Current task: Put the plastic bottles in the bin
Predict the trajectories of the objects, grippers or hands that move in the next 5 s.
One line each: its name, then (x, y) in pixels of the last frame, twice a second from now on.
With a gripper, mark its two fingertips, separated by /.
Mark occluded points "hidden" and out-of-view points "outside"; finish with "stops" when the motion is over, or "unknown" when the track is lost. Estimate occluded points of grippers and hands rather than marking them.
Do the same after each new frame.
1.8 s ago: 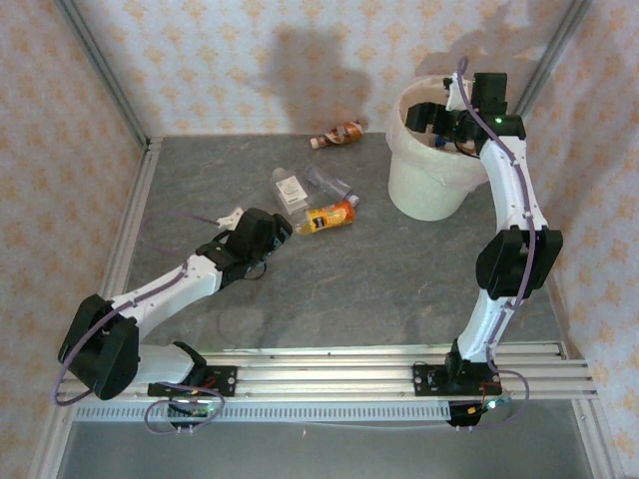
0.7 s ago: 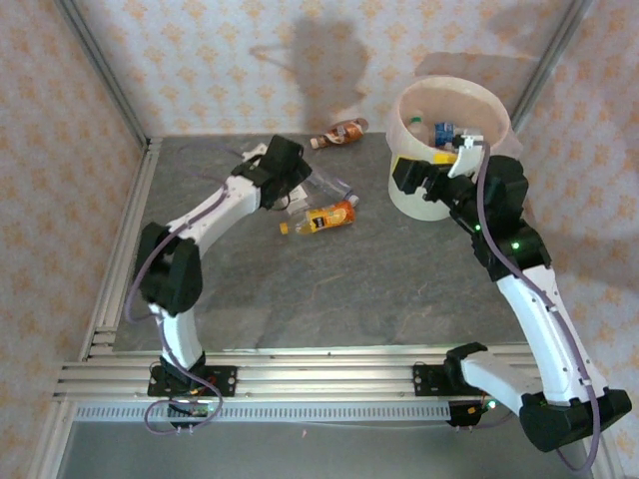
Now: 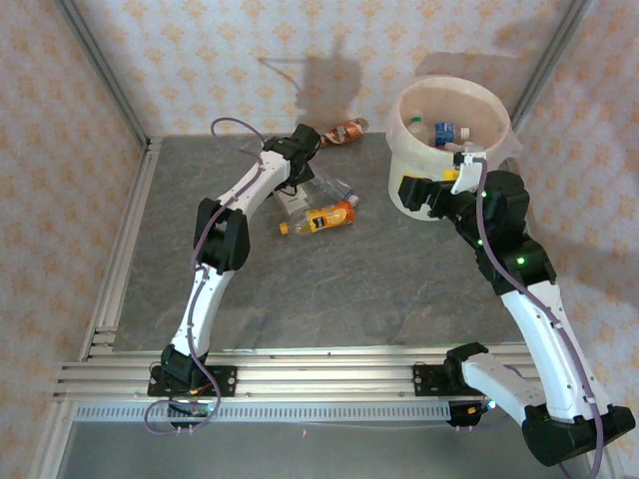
clear square bottle with white label: (290, 191) (290, 191) (289, 192) (285, 183) (296, 179) (311, 176) (328, 177) (348, 183) (399, 152) (457, 112) (485, 95)
slim clear bottle: (330, 185) (332, 185) (341, 180) (351, 174) stops
robot's left gripper: (267, 188)/(295, 176) (272, 187)/(300, 176) (274, 192)/(297, 184) (267, 176)/(291, 166) (286, 167)/(312, 154) (295, 172)/(318, 158) (310, 174)/(333, 161) (310, 169)/(339, 154) (273, 203)/(300, 185) (262, 218)/(290, 199) (252, 234)/(279, 213)
robot's right gripper: (406, 176)/(443, 174) (408, 177)/(447, 175) (408, 178)/(446, 176) (387, 190)/(418, 194) (338, 203)/(362, 203) (304, 206)/(328, 201) (312, 193)/(327, 191) (332, 199)/(350, 198) (387, 144)/(407, 146) (467, 105)/(490, 113) (463, 108)/(485, 111)

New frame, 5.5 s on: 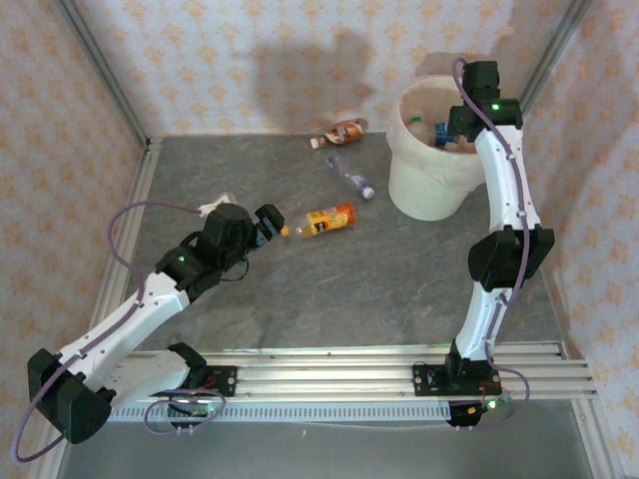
slim clear bottle: (350, 176) (350, 176) (350, 176) (350, 176) (349, 177) (348, 177) (350, 160) (361, 125) (388, 120) (415, 116) (425, 113)
robot's left gripper: (247, 235)/(275, 214) (248, 237)/(277, 217) (248, 238)/(276, 217) (246, 246)/(273, 222) (246, 251)/(271, 226) (244, 253)/(271, 228) (245, 253)/(272, 229) (257, 252)/(282, 226) (268, 253)/(289, 226) stops
robot's right gripper: (463, 124)/(495, 125) (461, 111)/(499, 115) (411, 108)/(447, 112) (334, 143)/(364, 139) (333, 169)/(362, 164) (337, 184)/(363, 181) (340, 184)/(355, 183) (355, 130)/(372, 128) (428, 110)/(446, 113) (420, 103)/(439, 108) (410, 104)/(438, 114)

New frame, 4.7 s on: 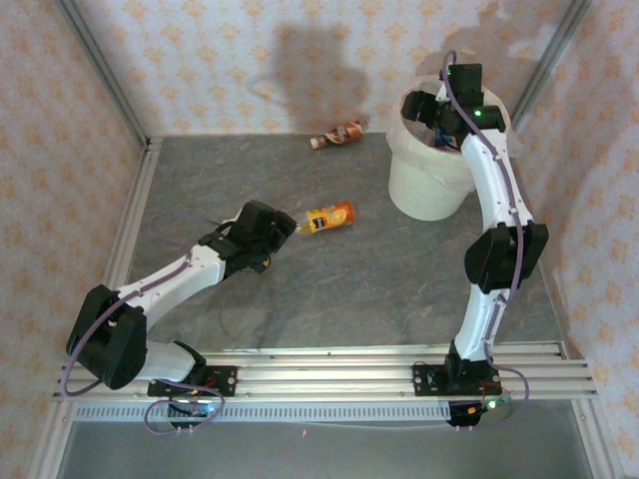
orange juice bottle with yellow cap: (318, 220) (318, 220) (318, 220) (320, 217) (323, 207) (323, 191) (326, 203) (334, 208) (341, 206) (372, 181) (428, 125)
robot's left gripper: (268, 253)/(289, 226) (269, 256)/(291, 229) (281, 245)/(294, 214) (300, 236)/(302, 205) (307, 223)/(310, 207) (296, 183)/(310, 173) (305, 185)/(320, 183) (317, 190)/(330, 188) (317, 188)/(343, 185) (255, 177)/(288, 164) (232, 195)/(266, 176)
robot's right gripper: (409, 107)/(436, 116) (415, 95)/(447, 108) (395, 138)/(424, 144) (403, 168)/(436, 171) (400, 184)/(433, 186) (368, 206)/(396, 197) (316, 220)/(337, 202) (317, 220)/(332, 210) (325, 214)/(335, 207) (357, 192)/(370, 187) (426, 117)/(442, 117)

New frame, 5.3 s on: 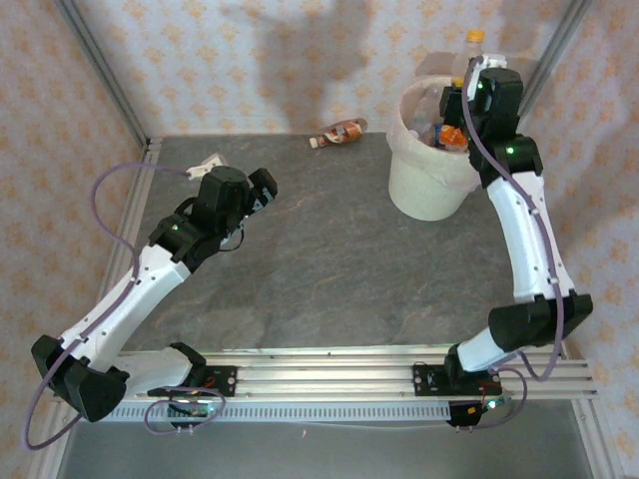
orange juice bottle with yellow cap: (462, 92) (469, 98) (467, 104) (459, 109) (450, 114) stops
robot's left gripper: (230, 199)/(264, 178) (227, 208)/(260, 187) (227, 211)/(260, 189) (228, 212)/(260, 191) (229, 215)/(261, 194) (231, 216)/(263, 196) (246, 203)/(280, 186) (250, 190)/(281, 173) (273, 167)/(298, 149) (300, 144)/(321, 128) (303, 140)/(322, 124)
robot's right gripper: (452, 92)/(470, 94) (468, 100)/(486, 97) (444, 114)/(478, 103) (459, 93)/(482, 94) (469, 126)/(487, 128) (477, 100)/(499, 107) (421, 106)/(456, 117) (315, 133)/(348, 134) (312, 117)/(340, 130) (347, 119)/(371, 136) (348, 120)/(371, 138)

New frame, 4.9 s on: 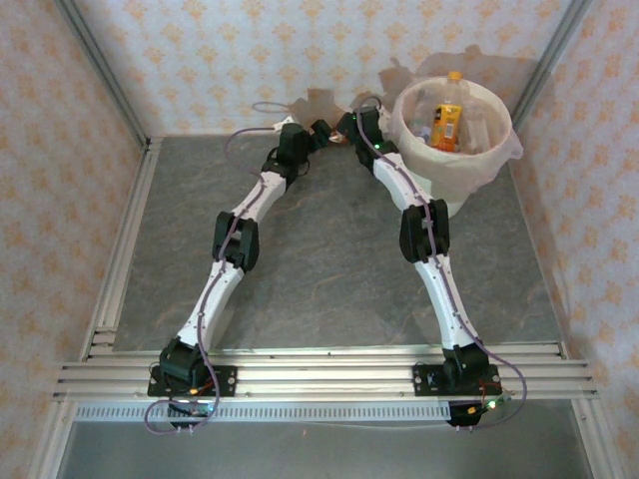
clear square bottle with white label: (473, 126) (479, 124) (486, 124) (486, 124) (486, 124) (486, 124) (486, 124) (486, 124) hidden hidden (486, 125)
brown coffee bottle: (339, 133) (349, 135) (359, 138) (364, 146) (358, 151) (363, 156) (366, 160) (363, 154) (404, 114) (451, 87) (493, 94)
robot's left gripper: (303, 141)/(322, 125) (310, 139)/(328, 125) (332, 150)/(351, 141) (331, 143)/(356, 138) (338, 156)/(360, 149) (345, 180)/(366, 170) (314, 187)/(336, 177) (297, 190)/(322, 181) (275, 184)/(301, 174) (251, 189)/(280, 178) (246, 196)/(276, 185)
robot's right gripper: (347, 122)/(370, 139) (357, 117)/(378, 136) (356, 121)/(374, 139) (364, 130)/(383, 150) (358, 138)/(377, 156) (359, 140)/(376, 159) (356, 155)/(372, 166) (352, 155)/(366, 160) (357, 111)/(372, 114) (458, 87)/(477, 93) (484, 92)/(504, 109)

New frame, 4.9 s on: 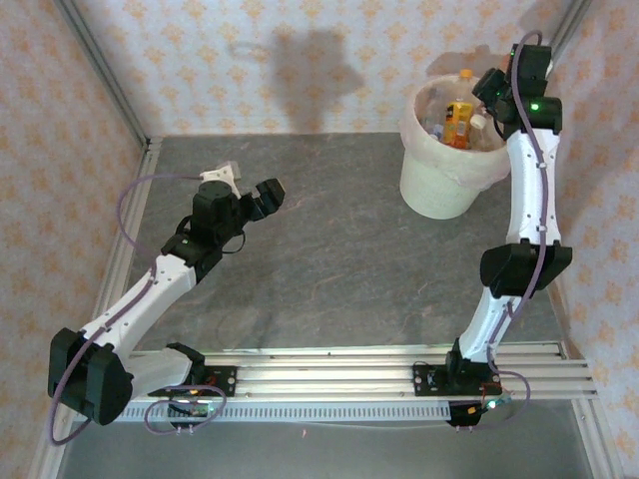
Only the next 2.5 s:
brown coffee bottle: (498, 86) (470, 127) stops
robot's left gripper: (248, 195)/(277, 184) (243, 196)/(273, 185) (214, 200)/(247, 185) (146, 236)/(184, 217) (152, 259)/(185, 242) (177, 232)/(212, 223)
robot's right gripper: (487, 85)/(505, 99) (489, 88)/(519, 116) (492, 114)/(527, 139) (496, 175)/(530, 200) (468, 228)/(499, 248) (443, 217)/(475, 229)

